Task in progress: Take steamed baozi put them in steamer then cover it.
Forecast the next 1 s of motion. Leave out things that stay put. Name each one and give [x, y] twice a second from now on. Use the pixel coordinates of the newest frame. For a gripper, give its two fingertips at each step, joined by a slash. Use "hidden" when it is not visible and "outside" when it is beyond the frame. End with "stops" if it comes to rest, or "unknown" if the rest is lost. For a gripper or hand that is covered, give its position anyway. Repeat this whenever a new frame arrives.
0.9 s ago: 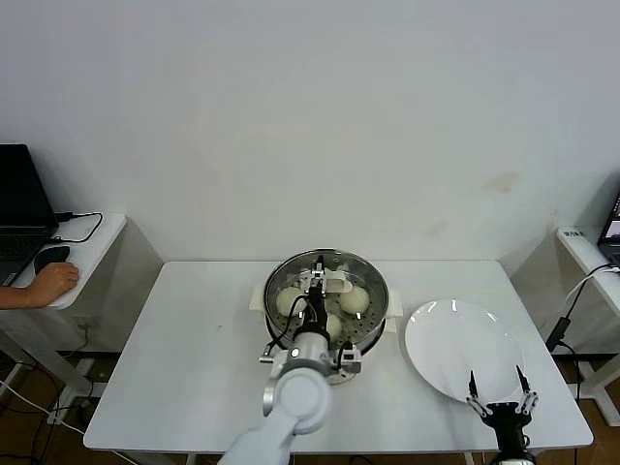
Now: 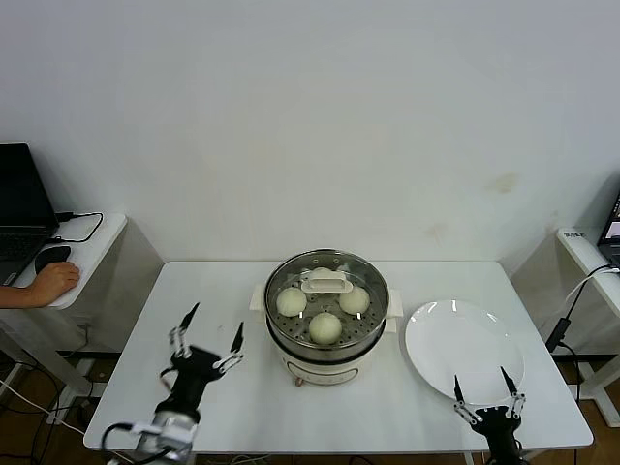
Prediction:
left gripper: [199, 302]/[242, 322] [160, 354]/[208, 357] [151, 379]/[198, 377]
right gripper: [455, 375]/[501, 366] [433, 390]/[477, 379] [421, 393]/[465, 382]

